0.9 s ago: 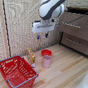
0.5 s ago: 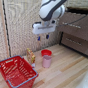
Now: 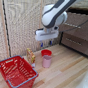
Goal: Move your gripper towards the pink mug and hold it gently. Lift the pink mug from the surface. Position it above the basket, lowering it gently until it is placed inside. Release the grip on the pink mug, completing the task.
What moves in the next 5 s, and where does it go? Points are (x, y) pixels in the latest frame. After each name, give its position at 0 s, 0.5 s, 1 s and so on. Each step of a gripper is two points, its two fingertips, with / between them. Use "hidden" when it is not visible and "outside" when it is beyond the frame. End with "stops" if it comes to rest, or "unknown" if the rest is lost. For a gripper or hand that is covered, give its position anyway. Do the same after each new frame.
pink mug: (47, 61) (47, 61) (47, 61) (47, 61) (47, 61) (47, 61) (47, 55) (47, 45) (43, 35) (35, 30) (26, 31)
gripper: (50, 44)/(43, 45) (53, 51)/(45, 52) (55, 55)/(48, 57) (56, 59)/(49, 61) (55, 60)/(49, 61) (52, 59)/(51, 59) (52, 53)/(51, 53) (52, 43)/(52, 43) (48, 34)/(48, 34) (40, 28)/(39, 28) (31, 30)/(30, 30)

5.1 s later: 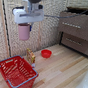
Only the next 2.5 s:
pink mug: (24, 32) (15, 44) (11, 57) (13, 69) (14, 75) (15, 76)
gripper: (29, 30)/(28, 30) (19, 39)/(18, 39) (16, 54)/(15, 54) (17, 67)/(16, 67) (18, 71)/(17, 72) (20, 65)/(12, 68)

